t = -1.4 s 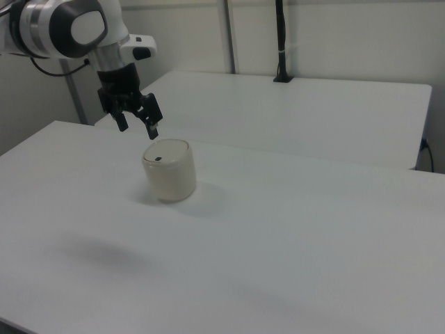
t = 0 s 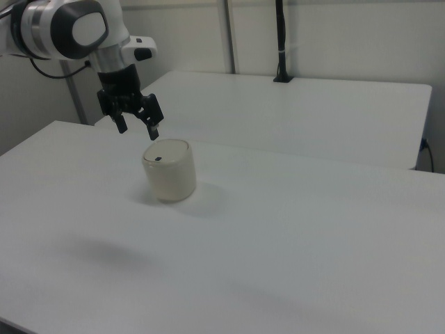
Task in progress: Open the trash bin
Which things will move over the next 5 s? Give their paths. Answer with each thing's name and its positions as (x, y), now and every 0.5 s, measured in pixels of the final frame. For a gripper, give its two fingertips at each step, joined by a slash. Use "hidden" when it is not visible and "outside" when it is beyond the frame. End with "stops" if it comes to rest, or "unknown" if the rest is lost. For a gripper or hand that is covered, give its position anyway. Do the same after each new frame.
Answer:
cream trash bin lid: (167, 150) (167, 150) (167, 150) (167, 150) (167, 150) (167, 151) (170, 145) (171, 136) (171, 128) stops
gripper: (155, 138)/(126, 132) (168, 137)/(142, 129) (165, 133)/(150, 124) (158, 132)/(158, 132) (160, 148)/(160, 148) (161, 156)/(161, 156) (162, 147)/(162, 146) (157, 119)/(157, 119) (147, 119)/(141, 111) (152, 121)/(131, 110) (162, 127)/(132, 124)

